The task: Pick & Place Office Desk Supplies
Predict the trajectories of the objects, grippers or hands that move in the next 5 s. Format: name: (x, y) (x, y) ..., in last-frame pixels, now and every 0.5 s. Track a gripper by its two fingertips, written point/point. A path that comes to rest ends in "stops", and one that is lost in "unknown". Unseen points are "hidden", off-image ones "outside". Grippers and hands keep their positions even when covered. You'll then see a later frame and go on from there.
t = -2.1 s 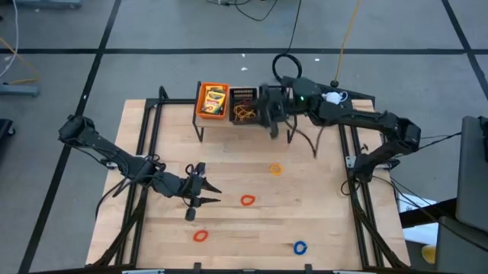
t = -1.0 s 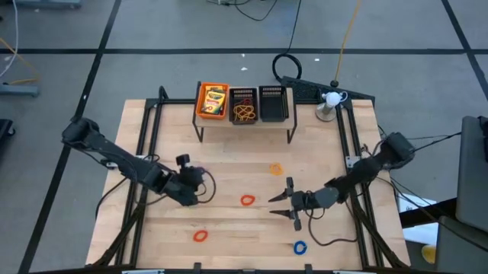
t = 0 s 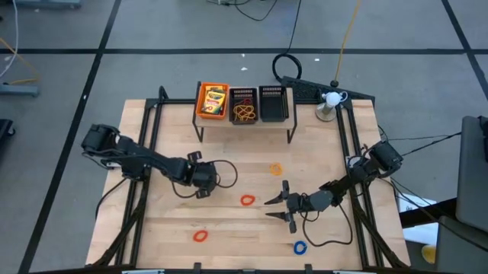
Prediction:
purple hair tie: hidden hidden hidden hidden hidden (262, 105) (269, 102) (274, 103) (273, 108) (273, 113) (273, 113)
robot's left gripper: (206, 171)/(208, 176) (206, 168)/(207, 173) (204, 168)/(204, 169) (218, 168)/(218, 168) (246, 157)/(246, 157) (262, 120)/(262, 120) (266, 92)/(266, 92) (274, 89)/(274, 89) (274, 91)/(274, 91) (272, 90)/(275, 95) (258, 134)/(257, 140)

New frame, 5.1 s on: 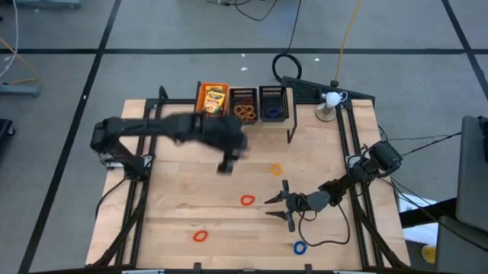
red hair tie: (201, 236) (201, 236) (202, 237) (203, 239) hidden (204, 241) (229, 234) (252, 194) (273, 131) (274, 117) (276, 103)
robot's left gripper: (250, 150)/(248, 156) (209, 194)/(208, 201) (202, 217)/(200, 223) (208, 225)/(204, 230) (207, 226)/(204, 231) (207, 227)/(207, 228) (224, 227)/(224, 227) (245, 192)/(245, 192) (263, 126)/(263, 126) (268, 88)/(268, 88) (271, 90)/(271, 90)

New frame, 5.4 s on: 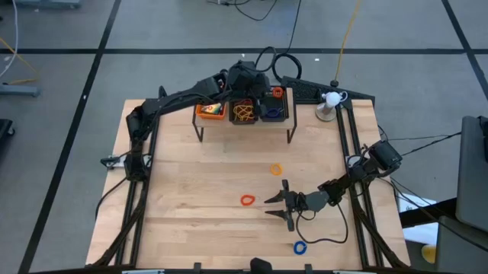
red hair tie: (277, 92) (274, 101) (272, 105) stops
robot's left gripper: (269, 88)/(269, 88) (266, 91)/(268, 100) (244, 152)/(242, 161) (244, 182)/(242, 190) (253, 187)/(252, 195) (255, 190)/(254, 198) (256, 193)/(255, 201) (256, 195)/(255, 203) (256, 195)/(255, 203) (255, 200)/(255, 200) (255, 186)/(255, 186)

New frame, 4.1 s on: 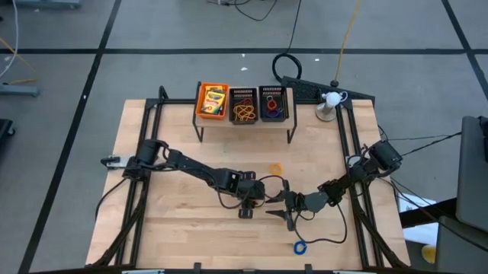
red hair tie: (250, 200) hidden hidden hidden (266, 115) (275, 107) (271, 104) stops
robot's left gripper: (256, 196)/(255, 203) (255, 200)/(255, 200) (256, 181)/(256, 181) (271, 145)/(271, 145) (275, 106)/(275, 106) (283, 97)/(283, 97) (279, 93)/(279, 94) (273, 90)/(276, 96) (275, 139)/(273, 147) (264, 147)/(262, 155) (248, 175)/(245, 183)
robot's right gripper: (265, 211)/(265, 203) (265, 211)/(265, 203) (265, 211)/(265, 203) (265, 210)/(265, 202) (264, 209)/(264, 200) (264, 207)/(264, 199) (264, 208)/(264, 199) (264, 208)/(264, 199) (265, 209)/(264, 200) (292, 210)/(292, 202) (302, 202)/(304, 193)

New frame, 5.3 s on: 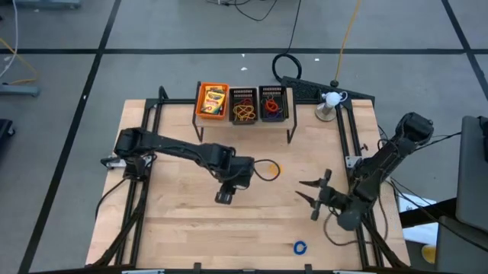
yellow-orange hair tie: (276, 169) (276, 169) (276, 169) (282, 169) (285, 170) (286, 166) (283, 158) (287, 127) (283, 109) (280, 106) (278, 111)
robot's left gripper: (235, 185)/(233, 192) (248, 195)/(246, 202) (251, 201)/(248, 210) (230, 192)/(229, 202) (222, 192)/(222, 201) stops
robot's right gripper: (297, 191)/(300, 183) (285, 183)/(288, 176) (277, 174)/(280, 167) (282, 172)/(286, 166) (283, 174)/(288, 165) (285, 167)/(287, 164) (280, 161)/(280, 160) (285, 129)/(286, 128) (282, 109)/(282, 108) (277, 107)/(279, 105) (270, 118)/(275, 110)

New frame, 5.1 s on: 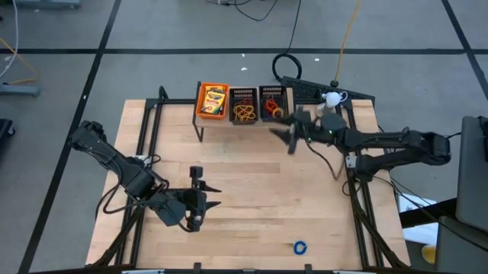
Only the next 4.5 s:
blue hair tie: (300, 247) (300, 247) (300, 247) (300, 247) (300, 247) (300, 247) (300, 247) (296, 240) (287, 209) (275, 164)
robot's left gripper: (222, 191)/(221, 201) (224, 202)/(222, 212) (224, 203)/(222, 212) (226, 200)/(223, 210) stops
robot's right gripper: (270, 128)/(272, 119) (286, 204)/(283, 194) (293, 241)/(289, 231) (299, 248)/(293, 240) (299, 245)/(295, 236) (299, 248)/(295, 240) (299, 240)/(295, 232) (296, 230)/(294, 225) (279, 215)/(279, 215) (273, 169)/(273, 168)

